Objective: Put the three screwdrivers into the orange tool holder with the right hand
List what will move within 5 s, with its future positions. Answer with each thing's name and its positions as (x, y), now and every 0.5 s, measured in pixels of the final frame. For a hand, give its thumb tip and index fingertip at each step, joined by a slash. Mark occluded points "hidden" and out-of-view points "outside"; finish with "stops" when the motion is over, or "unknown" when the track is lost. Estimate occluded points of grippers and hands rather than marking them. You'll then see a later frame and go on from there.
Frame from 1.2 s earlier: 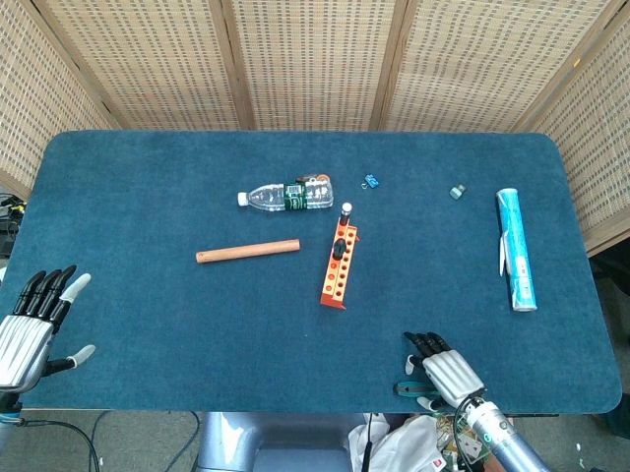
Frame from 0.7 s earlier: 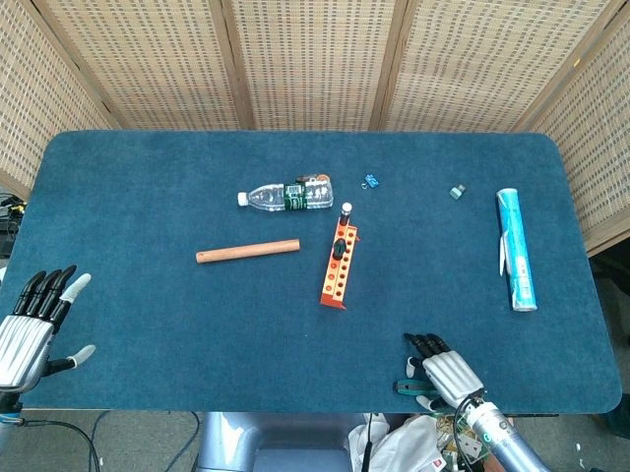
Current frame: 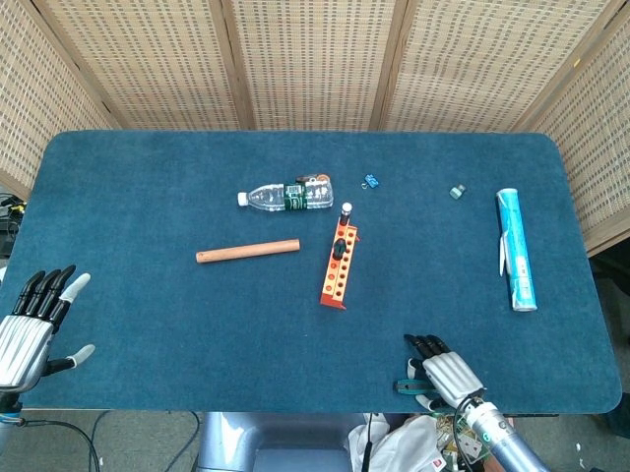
green and black screwdriver: (420, 387) (419, 384) (419, 374) (416, 359) (409, 337) (394, 314) (378, 293) (361, 281) (348, 272) (348, 270) (353, 270)
left robot hand: (93, 346)/(89, 275) (93, 348)/(89, 276) (93, 348)/(88, 276) (92, 347)/(87, 275) (92, 346)/(86, 274) (91, 345)/(86, 273) (91, 342)/(84, 270) (90, 339)/(82, 267) stops
right robot hand: (417, 396)/(411, 378) (416, 393)/(409, 374) (414, 383)/(408, 363) (410, 369)/(406, 348) (404, 349)/(400, 328) (390, 326)/(386, 305) (376, 305)/(372, 283) (359, 292)/(355, 271) (346, 284)/(342, 262) (347, 281)/(342, 259) (351, 280)/(346, 259)

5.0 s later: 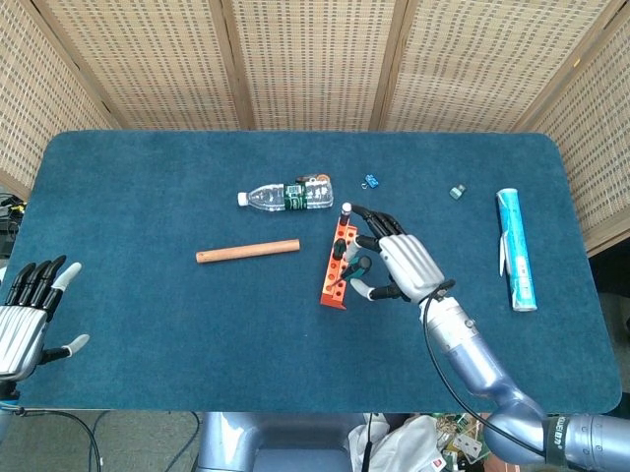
green and black screwdriver: (353, 270) (357, 270) (353, 272) (343, 275) (338, 277) (335, 278) (333, 279) stops
right robot hand: (351, 280)/(346, 259) (354, 281)/(350, 260) (350, 283)/(346, 262) (340, 285)/(335, 266) (336, 288)/(330, 269) (333, 289)/(327, 271) (331, 288)/(325, 271) (330, 289)/(324, 272) (329, 292)/(320, 268) (329, 290)/(318, 259) (334, 283)/(324, 250)

